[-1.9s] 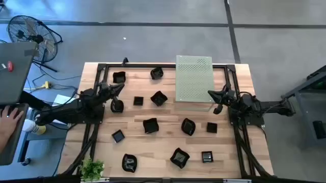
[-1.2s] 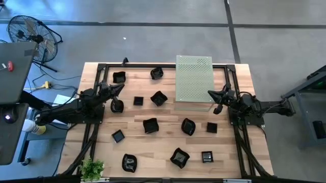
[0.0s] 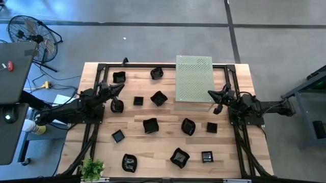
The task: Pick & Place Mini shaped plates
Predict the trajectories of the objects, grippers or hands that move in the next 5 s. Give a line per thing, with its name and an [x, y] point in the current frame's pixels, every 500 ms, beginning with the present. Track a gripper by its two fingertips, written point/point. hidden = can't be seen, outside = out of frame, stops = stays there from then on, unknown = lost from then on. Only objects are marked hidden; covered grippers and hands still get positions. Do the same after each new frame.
small black square dish: [207, 157] [207, 157] [207, 157] [207, 157] [207, 157] [207, 157] [207, 157] [206, 157] [205, 158] [202, 158] [190, 102]
robot's right gripper: [207, 92]/[207, 91] [207, 92]/[207, 91] [208, 91]/[208, 91] [219, 81]/[219, 81] [211, 90]/[211, 90] [206, 136]/[206, 136] [208, 152]/[207, 148] [206, 154]/[205, 151] [205, 153]/[205, 153] [202, 154]/[202, 153] [186, 103]/[186, 103]

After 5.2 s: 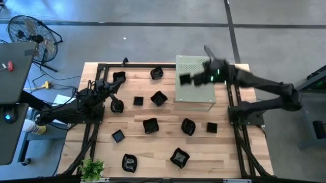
small black square dish: [185, 79] [195, 62] stops
black flared square bowl: [180, 158] [180, 158] [180, 158] [180, 158] [180, 158] [180, 158] [180, 158] [180, 158] [180, 158] [181, 155] [186, 132]
robot's left gripper: [122, 81]/[122, 81] [122, 80]/[122, 80] [122, 81]/[122, 81] [122, 81]/[122, 81] [123, 82]/[123, 82] [135, 90]/[135, 90] [140, 96]/[140, 96] stops
robot's right gripper: [189, 77]/[189, 77] [198, 61]/[198, 61] [196, 61]/[196, 61] [197, 60]/[198, 60] [199, 66]/[199, 66] [198, 102]/[198, 102] [194, 137]/[194, 136] [183, 154]/[184, 151] [182, 153]/[183, 151] [184, 152]/[184, 152] [187, 127]/[187, 126]

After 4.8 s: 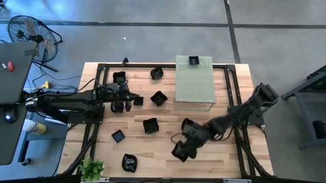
black flared square bowl: [182, 151] [192, 104] [195, 78] [195, 73] stops
robot's left gripper: [139, 96]/[139, 96] [139, 94]/[139, 94] [139, 93]/[139, 93] [139, 92]/[139, 92] [139, 92]/[139, 92] [137, 91]/[137, 91] [131, 98]/[132, 98] [126, 96]/[127, 98] [123, 100]/[122, 101] [124, 99]/[122, 102] [120, 102]/[119, 104]
robot's right gripper: [185, 144]/[185, 144] [195, 92]/[195, 92] [200, 70]/[200, 70] [198, 71]/[198, 71] [199, 69]/[200, 68] [204, 70]/[204, 69] [200, 75]/[200, 75] [198, 76]/[198, 76] stops

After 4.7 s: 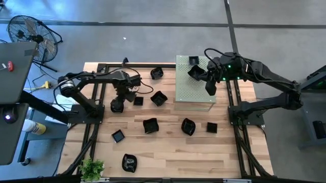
black rounded bowl: [117, 106] [122, 108] [126, 110] [153, 87] [161, 85] [167, 84] [168, 83] [170, 83] [177, 85] [185, 87] [190, 90]
robot's left gripper: [124, 100]/[122, 103] [120, 103]/[120, 103] [128, 104]/[128, 104] [149, 84]/[149, 84] [156, 84]/[156, 84] [162, 81]/[162, 81] [163, 81]/[163, 81] [164, 81]/[164, 81] [163, 80]/[164, 81] [156, 69]/[158, 72] [157, 69]/[158, 70]
robot's right gripper: [198, 78]/[198, 78] [197, 77]/[197, 77] [197, 77]/[197, 77] [194, 78]/[194, 78] [174, 85]/[176, 82] [174, 85]/[175, 83] [175, 81]/[176, 81] [176, 81]/[178, 80] [177, 80]/[178, 79] [195, 77]/[195, 77] [196, 93]/[196, 93]

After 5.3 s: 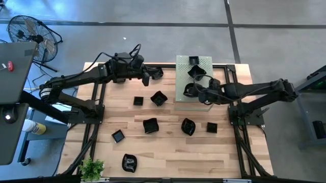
black flared square bowl: [159, 99] [159, 99] [159, 99] [159, 99] [159, 99] [159, 99] [159, 99] [159, 99] [157, 98] [159, 90] [160, 80]
robot's left gripper: [157, 70]/[158, 71] [157, 72]/[157, 72] [157, 73]/[157, 73] [156, 84]/[156, 84] [147, 91]/[147, 92] [145, 90]/[145, 90] [150, 92]/[152, 94] [151, 95]/[153, 97] [152, 97]/[152, 97] [150, 88]/[150, 88] [153, 78]/[153, 78]
robot's right gripper: [199, 92]/[199, 92] [204, 93]/[205, 93] [205, 92]/[208, 92] [193, 96]/[194, 96] [191, 102]/[191, 102] [192, 97]/[192, 97] [192, 95]/[192, 95] [192, 94]/[192, 94] [192, 94]/[192, 93] [187, 87]/[187, 87] [172, 82]/[174, 79]

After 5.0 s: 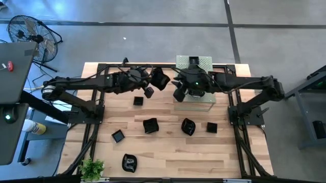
black flared square bowl: [160, 80] [160, 79] [161, 78] [176, 69] [188, 71] [196, 72] stops
robot's left gripper: [153, 78]/[153, 78] [154, 77]/[154, 77] [153, 76]/[154, 77] [144, 69]/[148, 74] [153, 81]/[154, 81] [153, 82]/[153, 82] [152, 82]/[152, 83] [152, 80]/[152, 80] [151, 85]/[151, 85] stops
robot's right gripper: [172, 82]/[174, 79] [170, 77]/[171, 75] [170, 75]/[170, 75] [185, 66]/[185, 66] [204, 66]/[204, 66] [204, 70]/[204, 70] [205, 70]/[206, 69] [203, 90]/[203, 90] [210, 122]/[210, 122] [213, 127]/[214, 124] [211, 123]/[212, 120]

